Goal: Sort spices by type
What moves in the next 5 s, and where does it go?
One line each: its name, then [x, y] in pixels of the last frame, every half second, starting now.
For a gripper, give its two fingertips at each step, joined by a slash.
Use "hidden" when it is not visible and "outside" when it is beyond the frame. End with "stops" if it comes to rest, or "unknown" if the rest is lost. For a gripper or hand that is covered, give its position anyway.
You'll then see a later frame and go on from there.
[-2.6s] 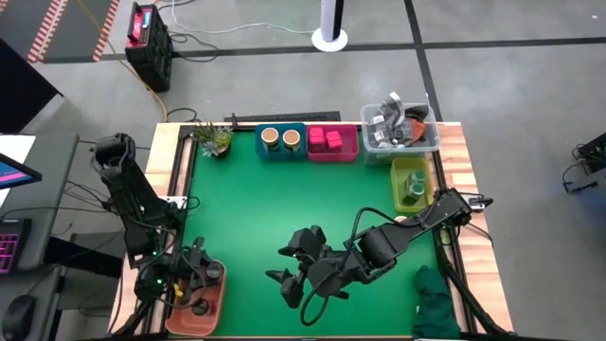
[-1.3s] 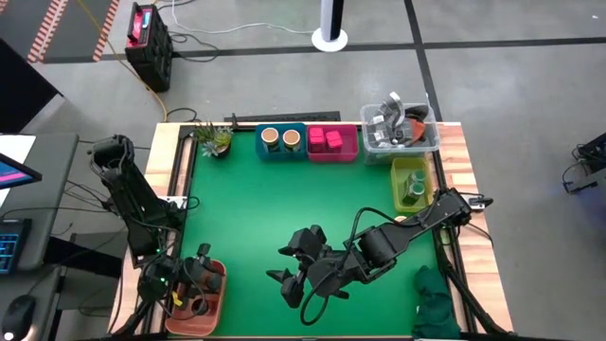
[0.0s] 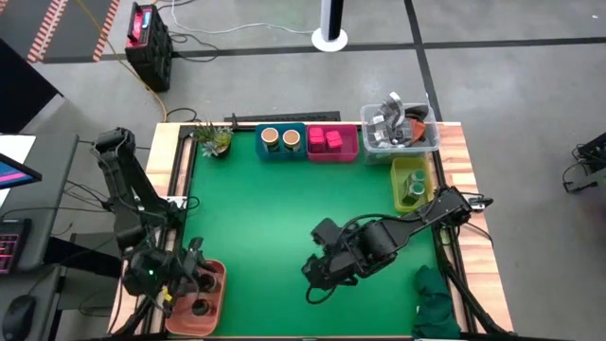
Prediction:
copper-lidded spice jar: [399, 225] [399, 225] [399, 225] [399, 225] [399, 225] [399, 225] hidden hidden hidden [332, 214] [307, 164]
robot's left gripper: [217, 275]/[210, 293] [227, 255]/[225, 271] [234, 224]/[237, 237] [235, 206]/[239, 218] [237, 202]/[240, 214] [238, 202]/[240, 215] [238, 203]/[240, 215] [238, 203]/[240, 215] [238, 203]/[240, 214] [237, 203]/[241, 214] [232, 204]/[236, 214]
robot's right gripper: [305, 260]/[322, 244] [343, 244]/[360, 230] [381, 234]/[389, 213] [399, 239]/[400, 212] [404, 237]/[404, 210] [412, 235]/[410, 209] [409, 239]/[407, 214] [404, 241]/[402, 217] [393, 240]/[393, 222] [342, 224]/[345, 206] [291, 168]/[298, 152]

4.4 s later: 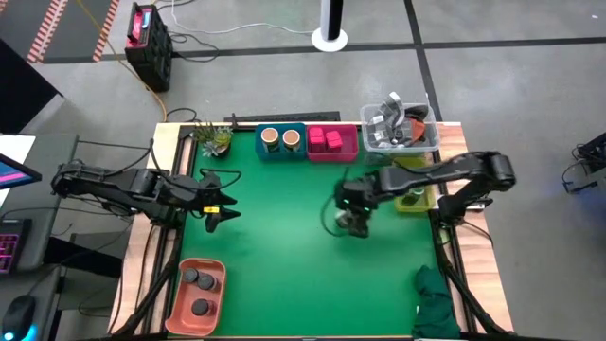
copper-lidded spice jar: [344, 217] [312, 174] [287, 124] [291, 126] [295, 128] [297, 130] stops
robot's left gripper: [237, 203]/[241, 214] [233, 204]/[237, 214] [231, 204]/[235, 215] [231, 202]/[235, 213] [228, 196]/[233, 206] [230, 196]/[235, 206] [230, 196]/[235, 206] [230, 196]/[235, 206] [225, 180]/[231, 189] [220, 167]/[227, 176] [222, 165]/[231, 176]
robot's right gripper: [353, 228]/[355, 211] [299, 181]/[305, 165] [285, 129]/[296, 119] [287, 121]/[299, 113] [295, 133]/[306, 123] [298, 136]/[308, 126] [297, 138]/[306, 125] [297, 138]/[306, 125] [304, 131]/[313, 117] [316, 161]/[326, 147] [340, 183]/[348, 172]

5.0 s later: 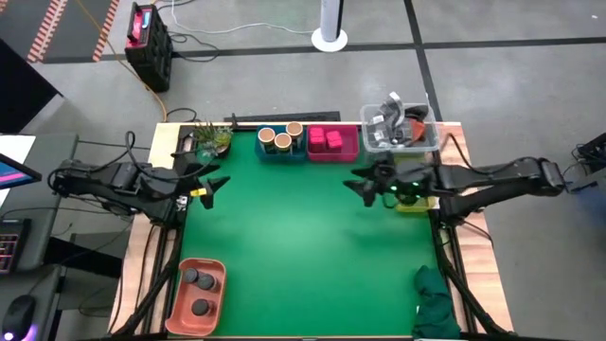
robot's left gripper: [222, 165]/[231, 176] [228, 181]/[232, 194] [223, 181]/[227, 190] [223, 182]/[227, 192] [224, 183]/[228, 192] [223, 182]/[227, 192] [224, 183]/[227, 192] [223, 183]/[228, 193] [221, 186]/[226, 197] stops
robot's right gripper: [340, 183]/[348, 172] [371, 180]/[376, 172] [387, 177]/[390, 170] [386, 182]/[390, 175] [389, 195]/[391, 188] [406, 204]/[395, 190] [400, 215]/[388, 198] [383, 225]/[377, 205] stops

